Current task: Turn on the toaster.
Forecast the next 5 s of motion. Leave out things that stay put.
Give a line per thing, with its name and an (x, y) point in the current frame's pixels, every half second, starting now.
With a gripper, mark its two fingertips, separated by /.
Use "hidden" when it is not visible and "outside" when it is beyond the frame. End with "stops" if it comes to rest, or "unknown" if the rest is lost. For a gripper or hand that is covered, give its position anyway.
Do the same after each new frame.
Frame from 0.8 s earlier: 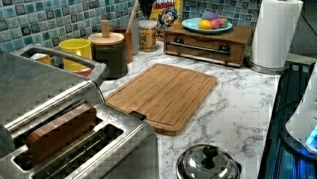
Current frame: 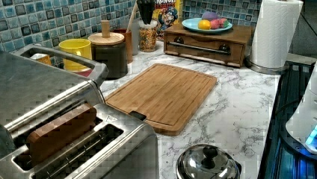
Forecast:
brown toy bread slice: (63, 137) (63, 137) (63, 137) (63, 137) (63, 137) (63, 137) (63, 137) (64, 140) (65, 145) (67, 151) (67, 155)
black robot gripper: (145, 24)/(149, 24) (152, 38)/(156, 37) (147, 40)/(152, 40) (147, 72)/(152, 71) (145, 94)/(150, 93) (140, 101)/(145, 100) (136, 109)/(140, 108) (137, 119)/(141, 118) (140, 130)/(144, 128) (138, 138)/(142, 136) (136, 144)/(141, 142)

